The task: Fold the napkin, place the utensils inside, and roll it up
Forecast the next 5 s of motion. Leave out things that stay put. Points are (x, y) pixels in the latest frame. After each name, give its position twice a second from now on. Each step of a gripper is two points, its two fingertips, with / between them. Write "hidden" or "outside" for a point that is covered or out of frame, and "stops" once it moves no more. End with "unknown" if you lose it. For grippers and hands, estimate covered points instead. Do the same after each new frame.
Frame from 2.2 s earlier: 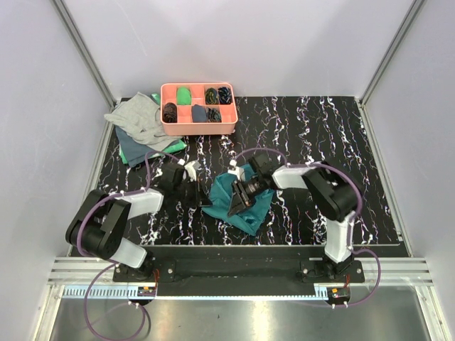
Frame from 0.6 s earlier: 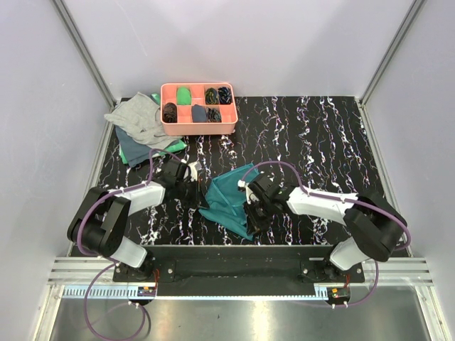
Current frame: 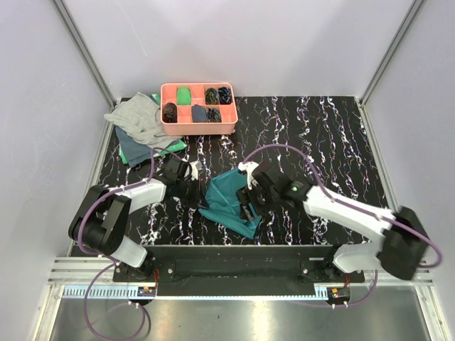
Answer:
robot's left gripper: (208, 207)/(208, 207) (208, 207)/(208, 207) (208, 206)/(208, 206) (208, 206)/(208, 206) (207, 206)/(209, 205) (193, 197)/(207, 195) (195, 198)/(207, 197) (204, 200)/(212, 200) (210, 202)/(210, 202) stops
robot's right gripper: (240, 216)/(253, 208) (221, 221)/(236, 205) (219, 226)/(227, 213) (221, 223)/(226, 213) (221, 220)/(222, 218) (221, 222)/(222, 221) (223, 223)/(223, 223) (224, 222)/(224, 222) (224, 220)/(225, 220) (224, 204)/(232, 199) (227, 220)/(237, 206)

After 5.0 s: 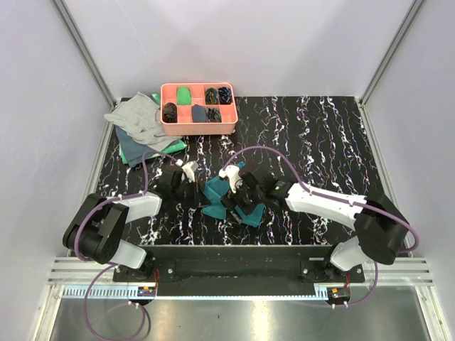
teal napkin: (237, 198) (237, 198) (237, 200) (238, 202) (239, 203) (238, 202) (238, 200) (237, 200) (237, 200) (236, 204) (235, 207)
robot's left gripper: (210, 203)/(210, 203) (210, 203)/(210, 203) (205, 200)/(213, 199) (196, 200)/(211, 199) (199, 199)/(212, 198) (210, 198)/(212, 198) (211, 202)/(211, 202) (211, 202)/(211, 202) (212, 202)/(212, 202) (205, 200)/(215, 199) (194, 204)/(206, 202)
robot's right gripper: (227, 219)/(237, 205) (230, 223)/(237, 214) (230, 222)/(232, 220) (229, 221)/(230, 220) (228, 224)/(229, 223) (229, 223)/(230, 223) (227, 209)/(235, 203) (216, 231)/(223, 213) (221, 220)/(225, 209) (220, 216)/(222, 213) (218, 223)/(219, 222)

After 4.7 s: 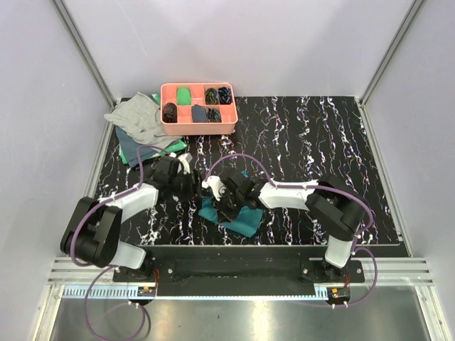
robot's left gripper: (198, 197)/(210, 195) (196, 205)/(208, 203) (203, 207)/(208, 206) (207, 209)/(207, 209) (208, 207)/(208, 207) (209, 206)/(209, 206) (199, 201)/(210, 198) (195, 206)/(206, 205) (201, 206)/(209, 205) (208, 204)/(208, 204) (209, 202)/(209, 202)
robot's right gripper: (219, 221)/(220, 218) (218, 223)/(219, 222) (219, 223)/(220, 222) (219, 217)/(224, 214) (215, 225)/(222, 209) (224, 222)/(229, 210) (222, 219)/(223, 216) (220, 221)/(221, 219) (221, 220)/(222, 219) (219, 217)/(223, 216) (216, 211)/(224, 197)

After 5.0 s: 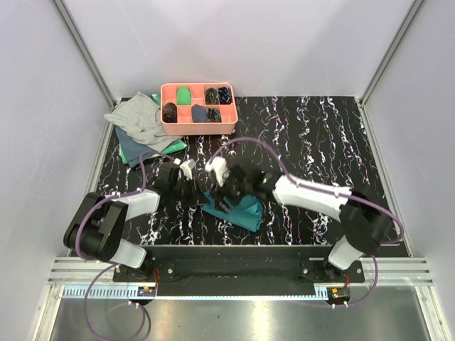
teal napkin: (235, 206) (234, 205) (233, 208) (232, 212) (232, 212) (232, 212) (232, 212) (232, 212) (231, 214) stops
robot's left gripper: (209, 202)/(209, 202) (210, 202)/(210, 202) (203, 200)/(214, 197) (191, 200)/(205, 197) (198, 200)/(209, 199) (206, 200)/(207, 200) (207, 201)/(207, 201) (207, 201)/(207, 201) (204, 201)/(211, 198) (192, 197)/(206, 194) (198, 198)/(209, 198)
robot's right gripper: (216, 208)/(224, 195) (224, 221)/(231, 206) (223, 216)/(225, 213) (222, 219)/(223, 217) (223, 218)/(224, 218) (222, 219)/(224, 218) (221, 210)/(230, 199) (220, 224)/(226, 209) (220, 216)/(222, 211) (219, 221)/(220, 219) (222, 217)/(223, 217)

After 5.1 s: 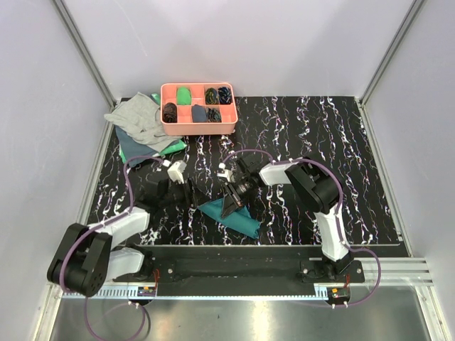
robot's left gripper: (200, 199)/(209, 198) (207, 202)/(207, 202) (207, 202)/(207, 202) (208, 201)/(208, 201) (205, 200)/(211, 199) (193, 188)/(208, 186) (192, 199)/(206, 197) (203, 199)/(205, 198) (206, 198)/(206, 198) stops
robot's right gripper: (222, 218)/(223, 217) (221, 215)/(225, 215) (223, 206)/(233, 195) (225, 222)/(233, 205) (227, 222)/(233, 212) (225, 220)/(229, 215) (226, 220)/(228, 219) (226, 220)/(229, 220) (226, 210)/(235, 206) (222, 219)/(232, 200) (225, 218)/(232, 204)

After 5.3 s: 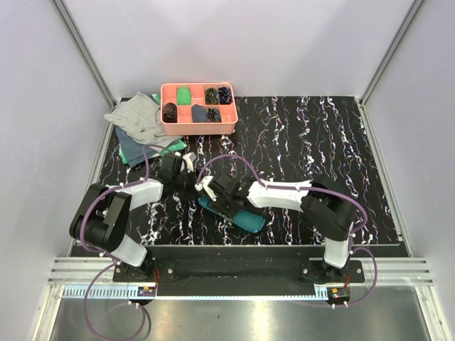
teal napkin: (232, 215) (243, 200) (255, 185) (261, 173) (244, 172) (241, 174) stops
robot's left gripper: (204, 196)/(212, 194) (184, 181)/(200, 176) (175, 179)/(193, 174) (170, 179)/(189, 175) (176, 189)/(194, 183) (205, 196)/(220, 194) (213, 184)/(226, 182) (223, 181)/(230, 179) (231, 176)/(233, 175) (233, 177)/(236, 177) (239, 173)/(241, 173)
robot's right gripper: (225, 217)/(231, 209) (229, 208)/(238, 203) (255, 174)/(266, 173) (254, 171)/(264, 172) (237, 169)/(245, 172) (230, 167)/(242, 172) (234, 170)/(248, 174) (241, 169)/(253, 172) (246, 174)/(255, 176) (246, 175)/(254, 177) (244, 175)/(249, 176)

